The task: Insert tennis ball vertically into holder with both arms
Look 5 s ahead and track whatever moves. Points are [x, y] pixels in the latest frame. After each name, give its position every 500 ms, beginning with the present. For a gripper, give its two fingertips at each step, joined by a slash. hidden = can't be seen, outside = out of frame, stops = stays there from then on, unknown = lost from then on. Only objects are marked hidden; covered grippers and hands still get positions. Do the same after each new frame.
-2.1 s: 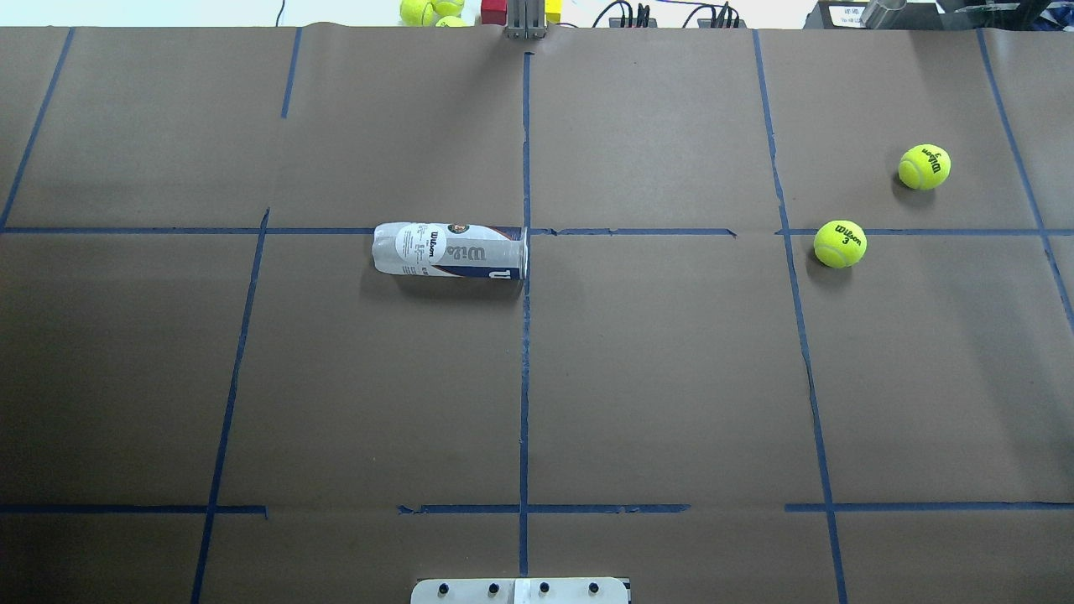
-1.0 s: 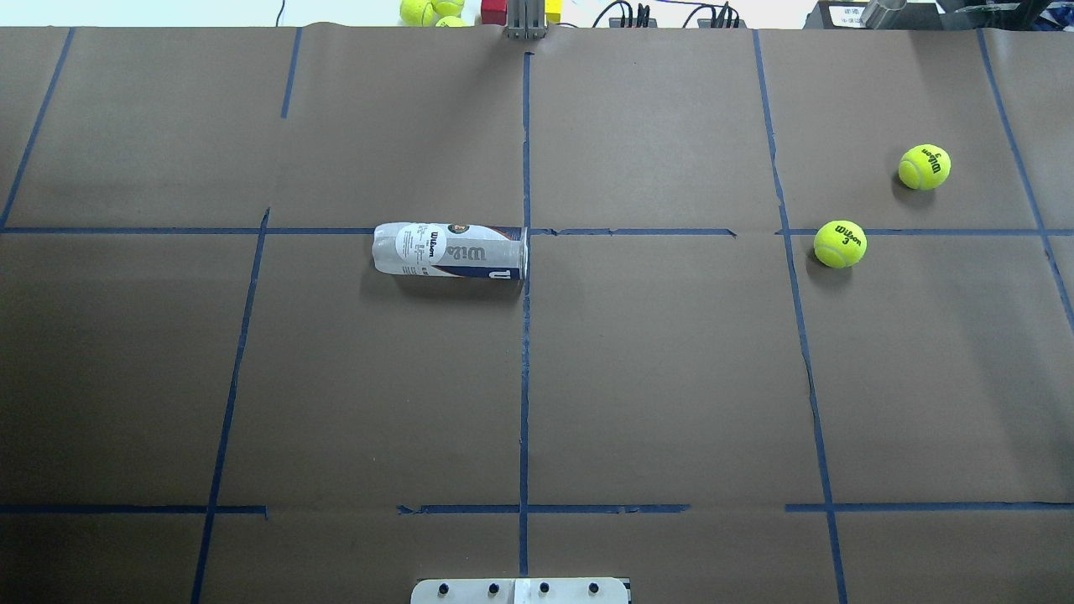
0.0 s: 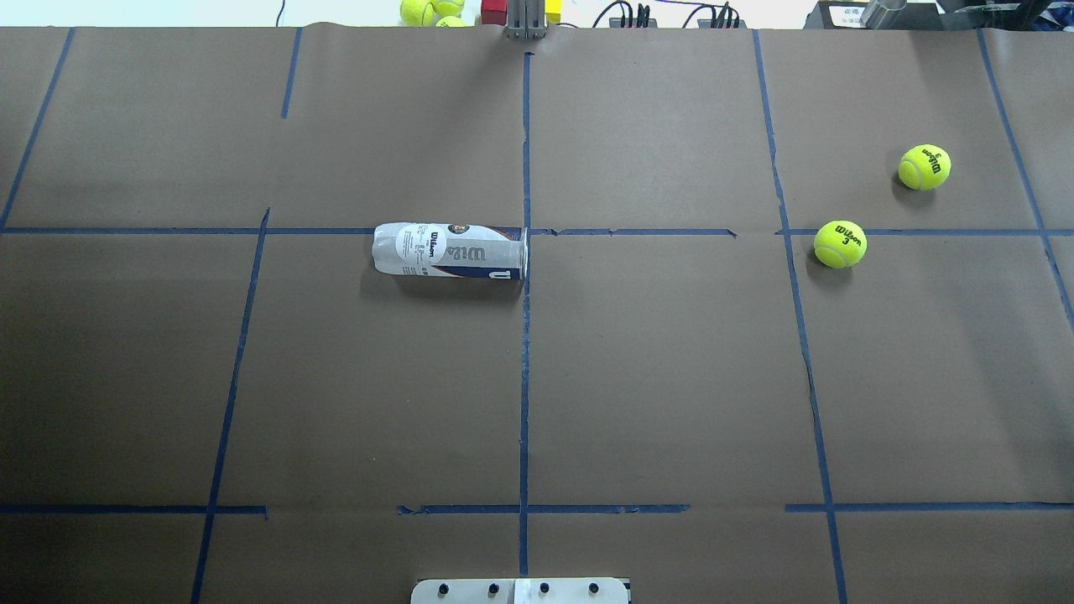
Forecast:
robot's left gripper: outside [156, 125]/[193, 178] [340, 177]/[369, 242] [454, 193]/[483, 256] [495, 204]/[513, 268] [502, 215]/[506, 279] [509, 216]/[512, 278] [511, 215]/[513, 274] [506, 219]/[508, 276] [503, 223]/[504, 278] [504, 228]/[506, 272]

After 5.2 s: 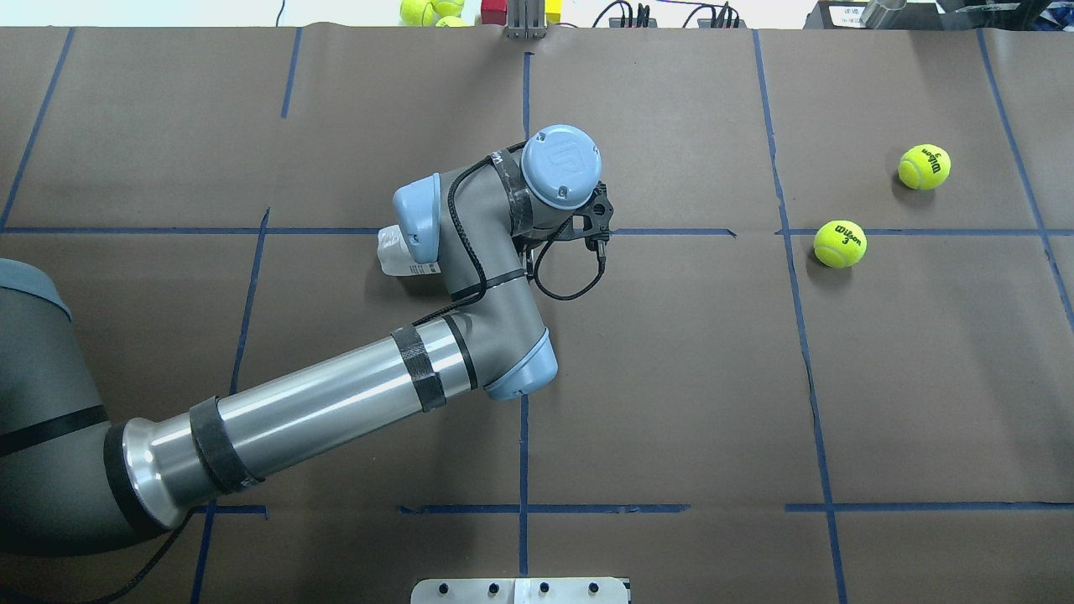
clear tennis ball can: [455, 250] [487, 239] [538, 201] [538, 209] [536, 218] [542, 213] [540, 235] [532, 253] [527, 259] stops
robot's left gripper: [508, 225]/[510, 269] [540, 205]/[545, 252] [579, 167]/[593, 219] [581, 148]/[602, 203] [553, 167]/[576, 220] [556, 160]/[580, 213] [547, 191]/[571, 241] [537, 210]/[560, 257] [530, 219]/[554, 267] [523, 215]/[553, 270] [523, 213]/[555, 270]

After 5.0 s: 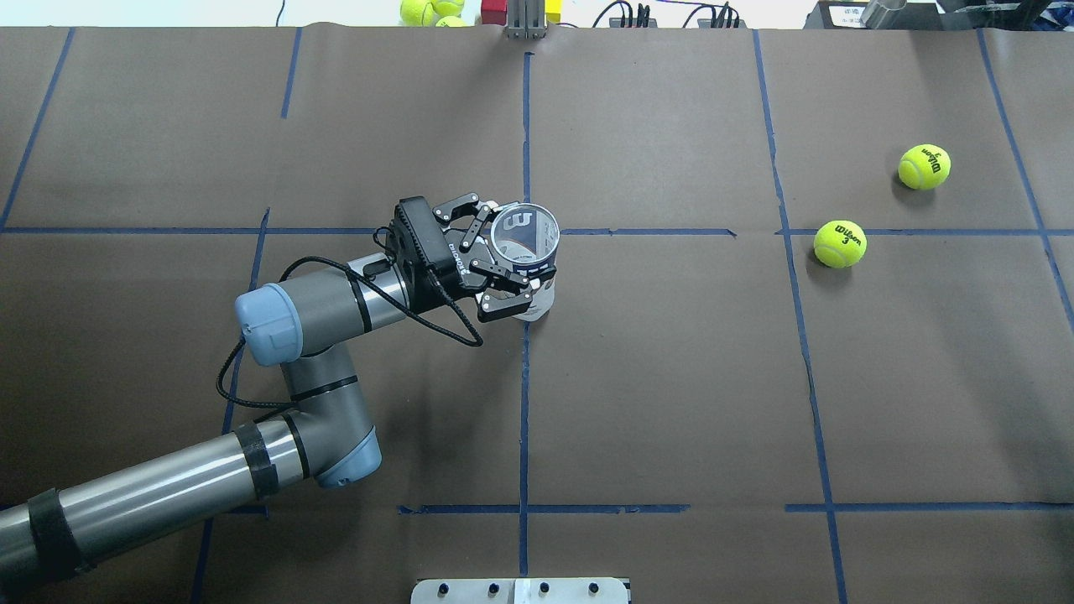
yellow tennis ball: [839, 243] [839, 243] [839, 243] [839, 243] [839, 243] [833, 242] [814, 220] [772, 202] [691, 208] [637, 210] [583, 211]
robot's right gripper: outside [1019, 219]/outside [895, 200]/[949, 181] [835, 224]/[887, 207] [818, 251]/[868, 231] [812, 262]/[849, 246] [791, 236]/[828, 223] [738, 214]/[783, 206] [654, 218]/[706, 218] [571, 219]/[628, 221] [501, 204]/[559, 209]

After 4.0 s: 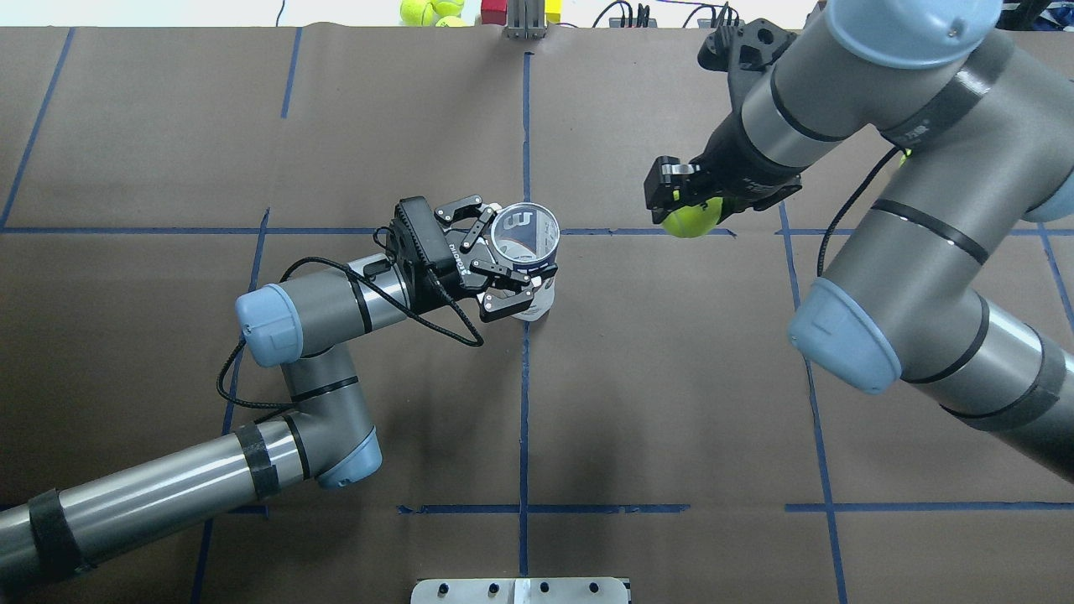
yellow tennis ball: [691, 208] [638, 210] [584, 211] [530, 213] [529, 221] [530, 271] [530, 284] stops
robot's right gripper: [655, 218]/[707, 218] [572, 219]/[629, 221] [502, 204]/[559, 209] [495, 218]/[551, 221] [500, 228]/[556, 231] [490, 231]/[565, 234] [489, 229]/[568, 233] [555, 185]/[633, 184] [717, 128]/[787, 111] [837, 107]/[897, 80] [882, 125]/[931, 95]

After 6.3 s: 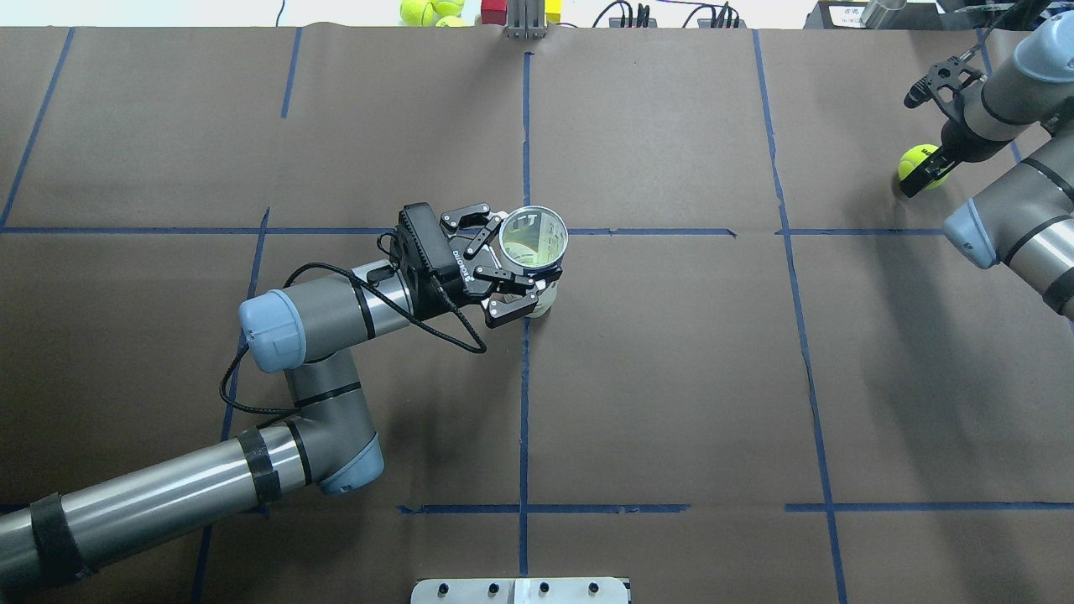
yellow tennis ball: [923, 166] [908, 147] [862, 137] [782, 144] [654, 187] [573, 218] [549, 236] [540, 248] [534, 258] stops
robot's left gripper: [536, 225]/[561, 269] [536, 225]/[561, 270] [536, 225]/[561, 269] [538, 224]/[563, 268] [538, 224]/[563, 268] [538, 224]/[563, 269] [538, 224]/[563, 268] [538, 224]/[563, 269] [538, 224]/[563, 269] [534, 220]/[562, 269] [529, 204]/[561, 262]
robot's right gripper: [906, 192]/[948, 160] [899, 176]/[930, 154] [861, 141]/[895, 126] [757, 160]/[801, 153] [612, 201]/[664, 203] [533, 231]/[588, 236] [519, 243]/[574, 247] [496, 238]/[571, 244] [497, 237]/[574, 242] [545, 212]/[623, 213] [660, 175]/[733, 166]

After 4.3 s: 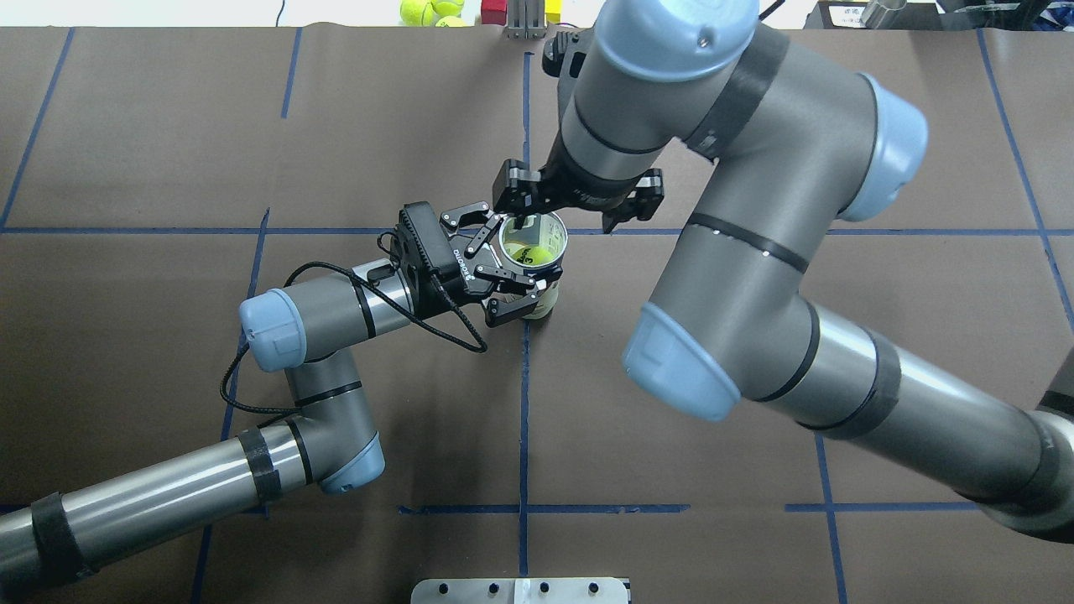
robot's left gripper: [536, 223]/[562, 268] [530, 210]/[561, 266] [534, 190]/[570, 251] [536, 146]/[577, 209] [502, 121]/[548, 180] [391, 83]/[440, 136] [216, 48]/[266, 96] [48, 77]/[106, 119] outside outside outside
robot's right gripper: [521, 224]/[600, 226] [619, 183]/[694, 179] [761, 167]/[828, 147] [916, 163]/[975, 132] outside outside outside outside outside stops

